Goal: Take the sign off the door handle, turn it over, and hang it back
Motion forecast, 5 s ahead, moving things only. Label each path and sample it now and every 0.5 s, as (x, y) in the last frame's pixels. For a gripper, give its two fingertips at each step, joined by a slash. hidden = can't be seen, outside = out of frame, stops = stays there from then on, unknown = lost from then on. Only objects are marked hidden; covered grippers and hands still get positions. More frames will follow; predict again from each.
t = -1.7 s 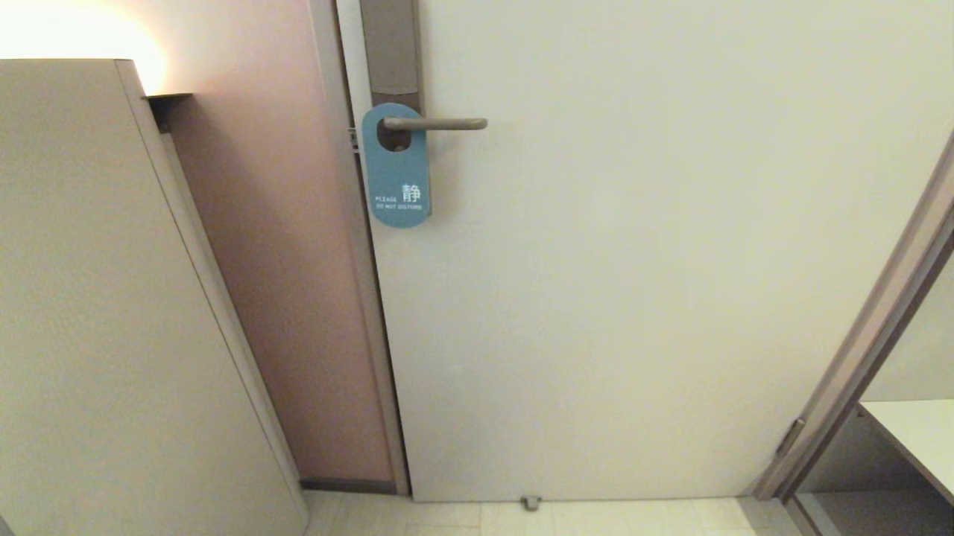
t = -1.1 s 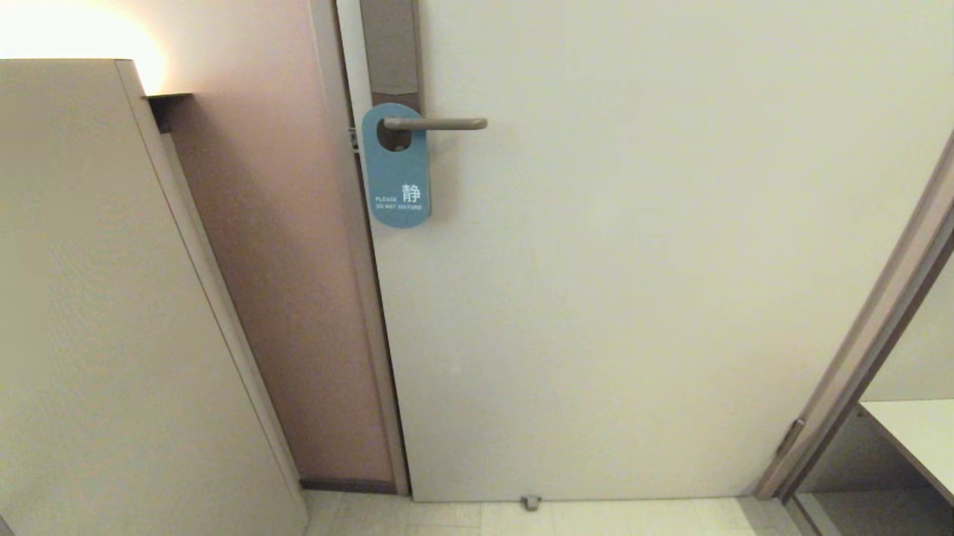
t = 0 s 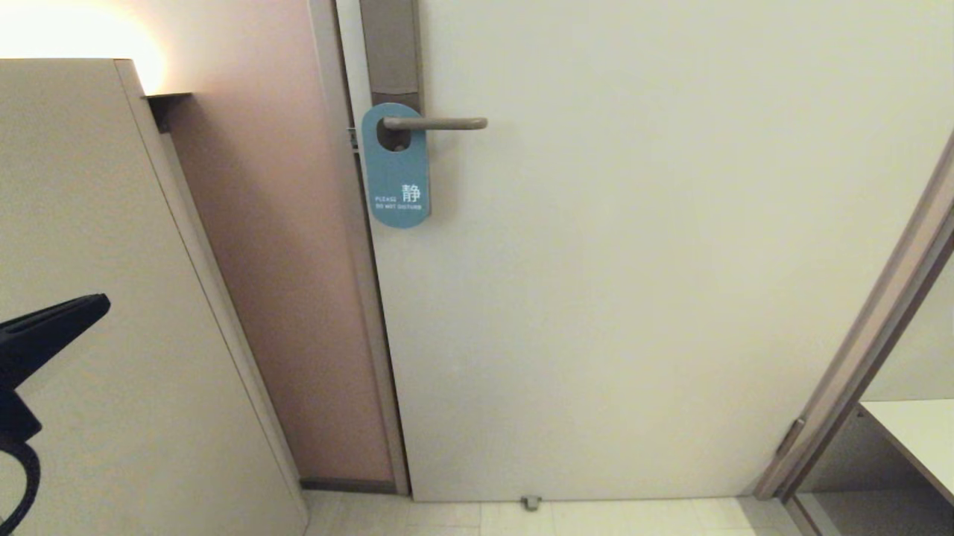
robot's left gripper: (112, 315)/(114, 316) (164, 299)/(166, 299) (200, 280)/(202, 280) (217, 258)/(218, 258) (250, 249)/(251, 249) (275, 250)/(277, 250) (285, 233)/(316, 239) (304, 203)/(344, 213) (334, 200)/(375, 208) (346, 204)/(386, 208) (353, 205)/(392, 209)

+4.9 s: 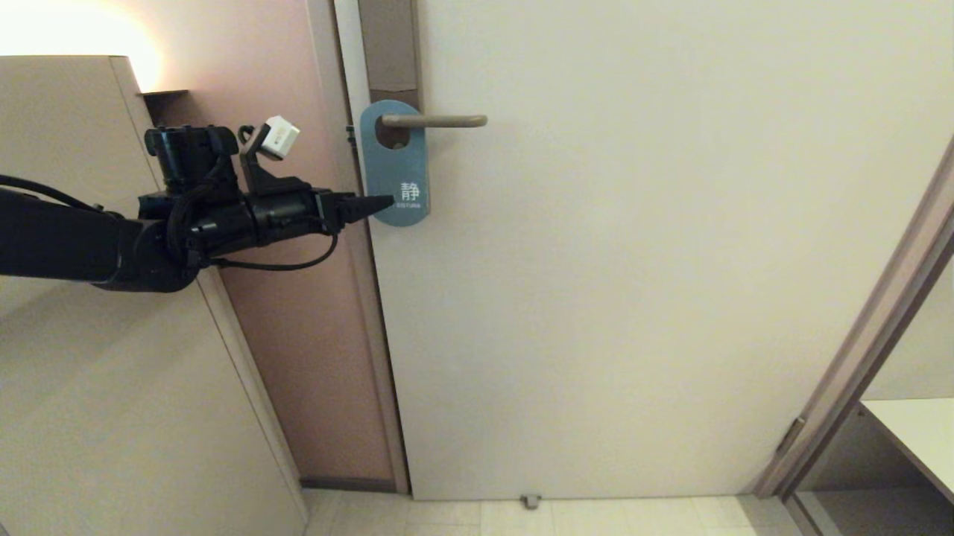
robot's left gripper: (353, 205)/(392, 209) (360, 206)/(397, 211) (366, 212)/(400, 217) (369, 210)/(402, 215) (364, 199)/(396, 205) (350, 195)/(382, 200) (365, 194)/(396, 199) (383, 199)/(414, 203) (394, 200)/(425, 204) stops

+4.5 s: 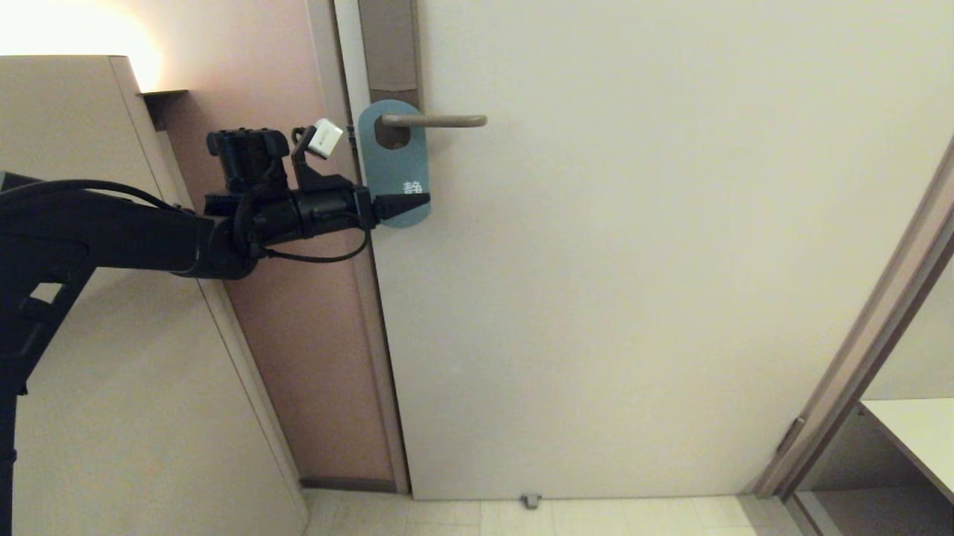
blue do-not-disturb sign: (395, 165) (399, 167) (402, 168) (401, 163) (410, 160) (423, 160) (435, 158) (449, 155) (460, 159) stops
robot's left gripper: (396, 200)/(427, 205) (400, 200)/(422, 203) (410, 200)/(411, 200) (408, 195)/(409, 195) (420, 193)/(421, 193) (432, 190)/(433, 190) (440, 190)/(441, 191) (458, 186)/(459, 187) (471, 189)/(472, 190) stops

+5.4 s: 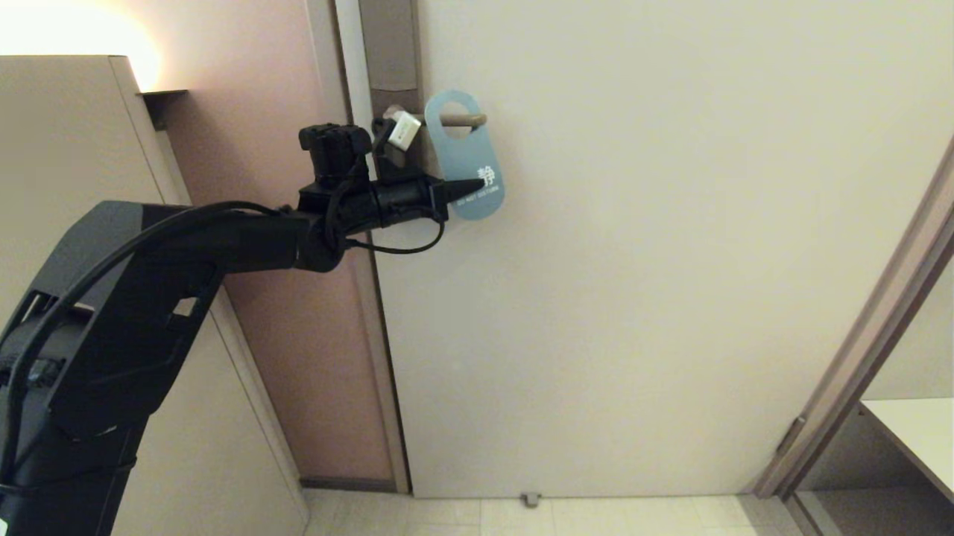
robot's left gripper: (482, 190)/(483, 191) (487, 184)/(488, 184) (494, 189)/(495, 189) (481, 195)/(482, 195) (485, 197)/(486, 197) (489, 196)/(490, 196) (488, 203)/(489, 203) (487, 199)/(488, 200) (493, 192)/(494, 193) (511, 193)/(513, 194) (510, 187)/(512, 188)

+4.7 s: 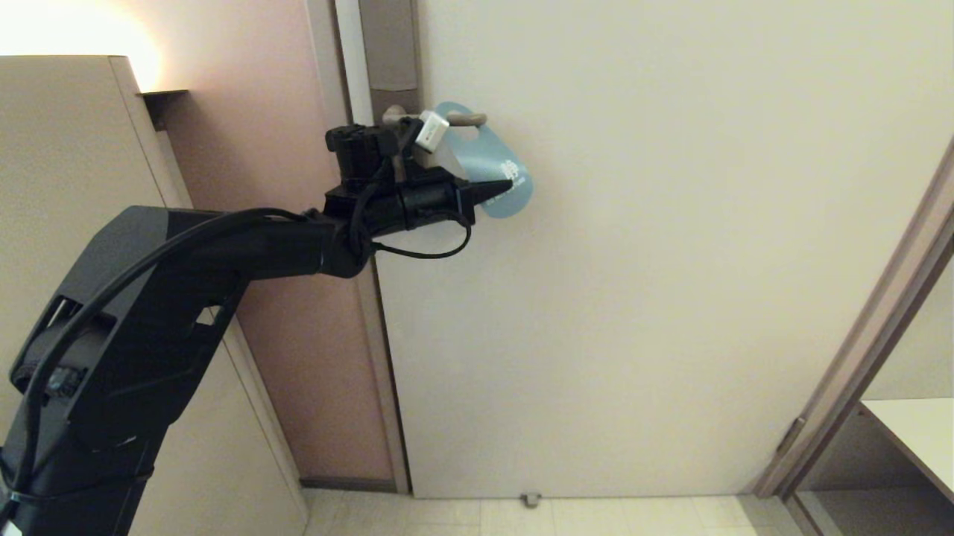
blue do-not-disturb sign: (483, 159) (474, 153) (452, 148) (457, 152) (460, 152) (458, 151) (458, 149) (471, 147) (484, 146) (508, 146) (543, 148)
robot's left gripper: (512, 192)/(513, 192) (501, 183)/(502, 183) (465, 186)/(466, 186) (470, 189)/(471, 189) (471, 187)/(472, 188) (464, 186)/(465, 187) (458, 180)/(460, 180) (480, 178)/(482, 178) (485, 177)/(486, 178) (501, 183)/(503, 183) (545, 190)/(546, 190)

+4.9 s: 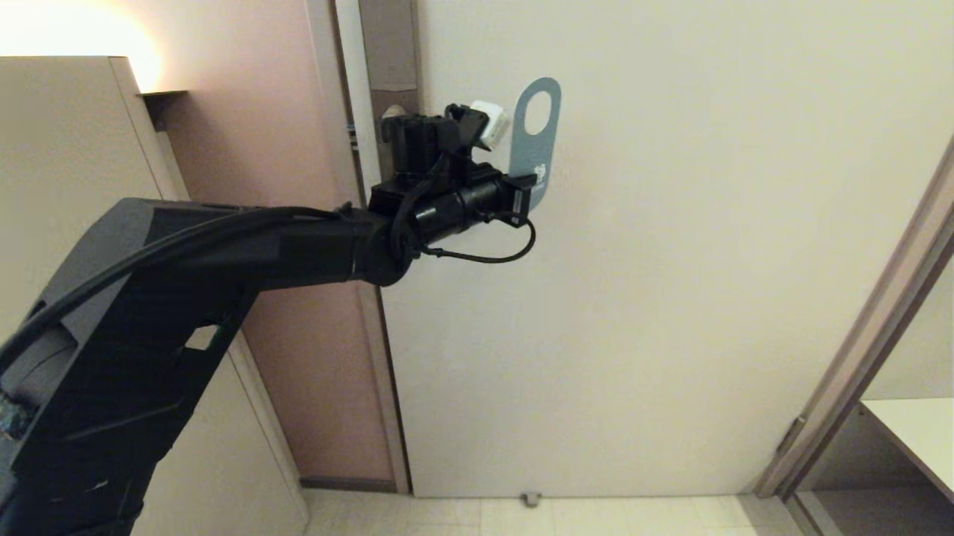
blue do-not-disturb sign: (534, 147) (570, 151) (606, 158) (649, 186) (706, 222) (724, 220) (742, 218) (754, 242) (760, 279) (697, 250) (609, 271)
white door with lever handle: (626, 238) (626, 238) (625, 239) (620, 246) (614, 256) stops
robot's left gripper: (530, 185)/(531, 186) (572, 190)/(574, 190) (603, 214)/(605, 214) (635, 238)/(637, 239) (700, 291)/(703, 293) (733, 308)/(736, 310) (721, 314)/(724, 316) (729, 317)/(733, 319) (729, 372)/(733, 375) (670, 349)/(674, 352) (620, 374)/(623, 378)

